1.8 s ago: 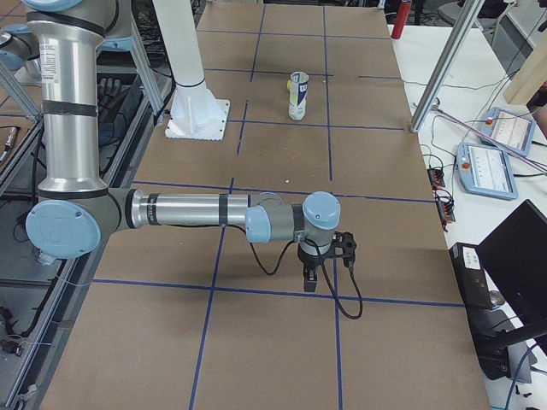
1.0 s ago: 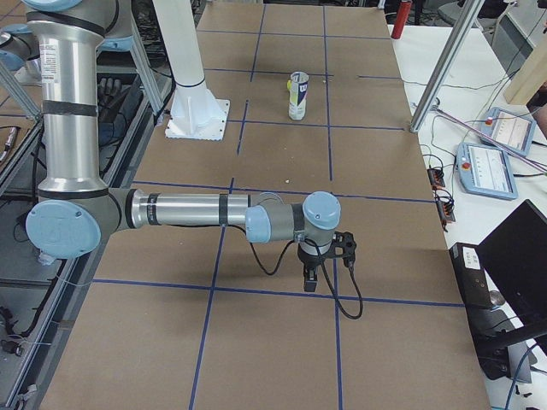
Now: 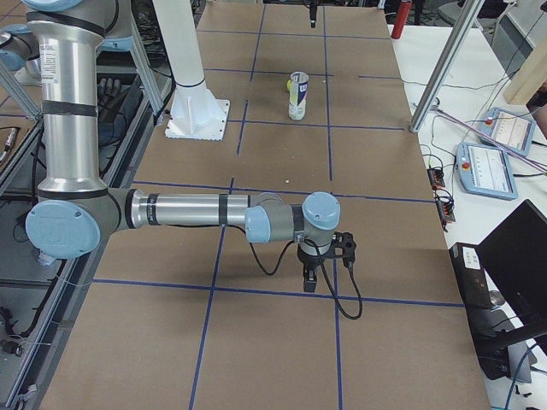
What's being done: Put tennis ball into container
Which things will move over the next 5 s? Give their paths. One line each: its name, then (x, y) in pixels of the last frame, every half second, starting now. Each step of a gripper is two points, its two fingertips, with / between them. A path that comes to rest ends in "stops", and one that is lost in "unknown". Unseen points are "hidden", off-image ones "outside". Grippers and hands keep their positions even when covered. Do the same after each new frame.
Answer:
yellow tennis ball: (294, 85) (294, 85) (294, 85) (294, 85) (294, 85) (295, 83) (300, 73) (305, 62) (309, 53) (302, 65) (298, 71)
left gripper: (313, 27)/(313, 21) (304, 61)/(303, 55) (298, 78)/(298, 71) (295, 84)/(295, 77) (293, 87)/(293, 81) (295, 86)/(294, 80) (302, 75)/(297, 69) (309, 64)/(301, 58) (315, 55)/(304, 49) (308, 66)/(296, 60) (305, 73)/(292, 66)

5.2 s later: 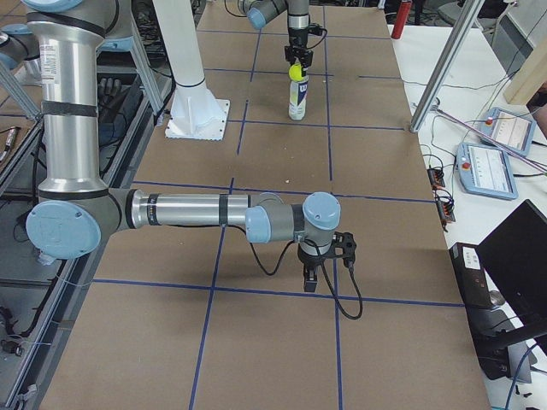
left gripper: (304, 74)/(291, 67) (305, 74)/(291, 67) (310, 67)/(297, 59) (319, 53)/(309, 47) (326, 44)/(316, 38) outside outside outside outside outside outside

